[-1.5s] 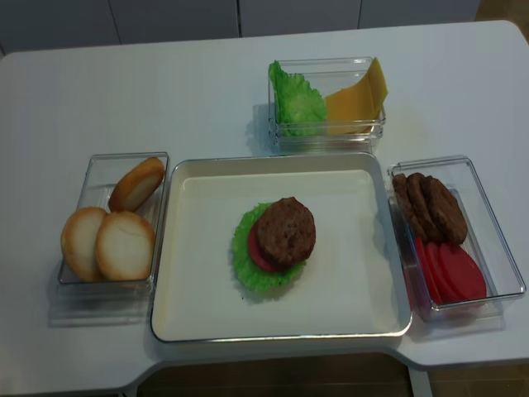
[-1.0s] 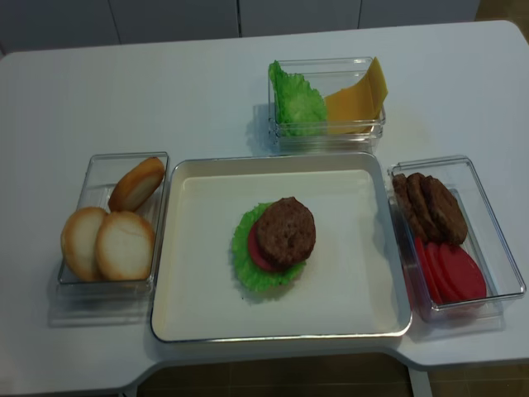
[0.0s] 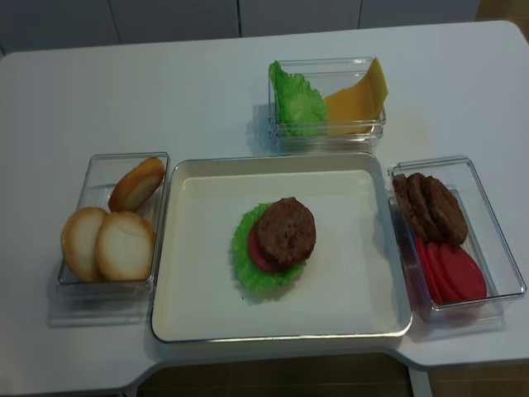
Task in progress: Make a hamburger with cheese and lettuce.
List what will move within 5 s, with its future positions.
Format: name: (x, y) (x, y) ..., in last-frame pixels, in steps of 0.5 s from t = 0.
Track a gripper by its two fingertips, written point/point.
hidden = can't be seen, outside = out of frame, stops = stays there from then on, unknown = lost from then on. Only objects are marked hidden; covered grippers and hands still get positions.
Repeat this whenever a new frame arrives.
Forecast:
black robot gripper: outside outside (518, 112)/(527, 120) (483, 104)/(495, 111) (437, 93)/(452, 99) (391, 82)/(410, 87) (377, 78)/(393, 82) (375, 77)/(387, 80) (374, 81)/(384, 83) (376, 82)/(381, 83) (375, 78)/(379, 79)

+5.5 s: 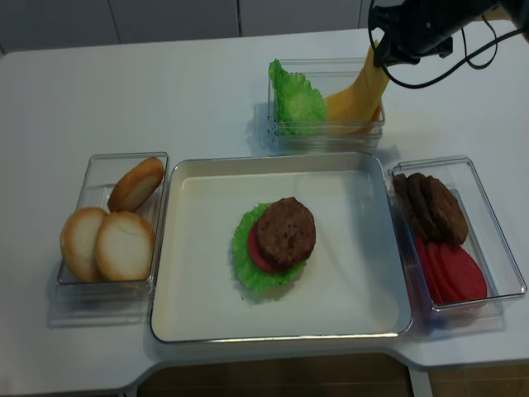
yellow cheese slice: (370, 83) (374, 65) (378, 55) (373, 64) (372, 87) (374, 91) (371, 95) (370, 96) (370, 95) (375, 88) (380, 71)
yellow cheese slice: (372, 84) (376, 67) (379, 56) (375, 65) (372, 87) (374, 92) (369, 98) stops
black robot gripper: (374, 65)/(379, 66) (379, 46)/(383, 46) (383, 32)/(387, 33) (378, 41)/(382, 42) (379, 66)/(383, 67) (384, 71)/(388, 72) (382, 74)/(393, 76) (382, 78)/(393, 80) (383, 79)/(388, 81) (384, 69)/(388, 70) (385, 49)/(389, 50)

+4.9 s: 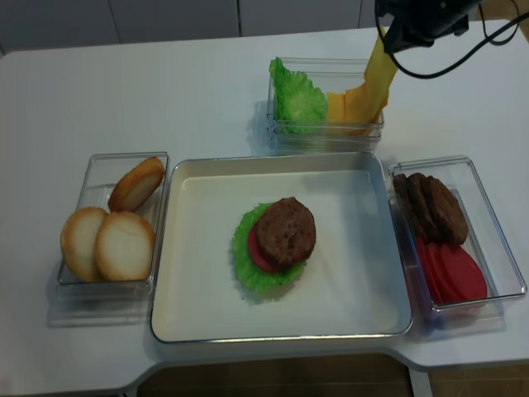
yellow cheese slice: (379, 74) (382, 56) (390, 35) (381, 73) (372, 110) (362, 148) (323, 178) (282, 207) (258, 225) (261, 225) (267, 227)
black robot gripper: (384, 52)/(388, 53) (387, 34)/(391, 35) (395, 9)/(399, 10) (386, 47)/(391, 48) (378, 84)/(382, 87) (369, 122)/(374, 125) (327, 153)/(331, 156) (283, 184)/(288, 186) (257, 203)/(262, 204) (260, 204)/(264, 206) (267, 207)/(272, 208)

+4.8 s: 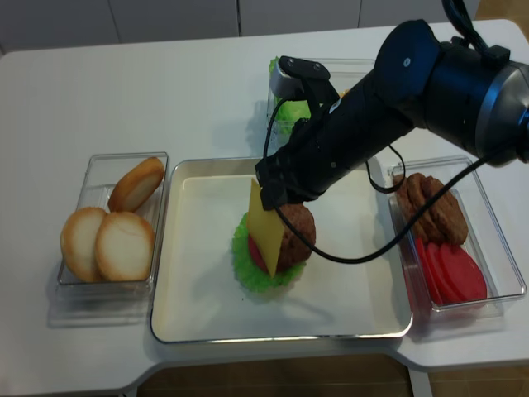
yellow cheese slice: (265, 227) (270, 227) (275, 227) (279, 227) (279, 232) stops
black robot gripper: (264, 208)/(269, 209) (272, 205)/(277, 207) (280, 203)/(285, 204) (288, 200)/(293, 202) (289, 207)/(294, 209) (295, 206)/(300, 208) (295, 215)/(300, 215) (295, 214)/(301, 218) (294, 213)/(301, 220) (290, 210)/(299, 222) (313, 199)/(328, 215)

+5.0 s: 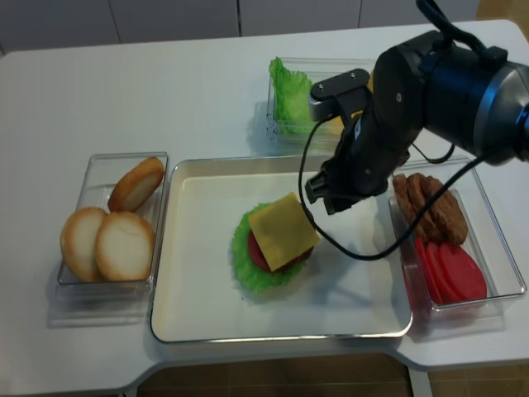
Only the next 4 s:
black robot gripper: (315, 198)/(331, 214) (371, 165)/(388, 188) (414, 190)/(431, 215) (471, 252)/(483, 276) outside outside outside outside outside

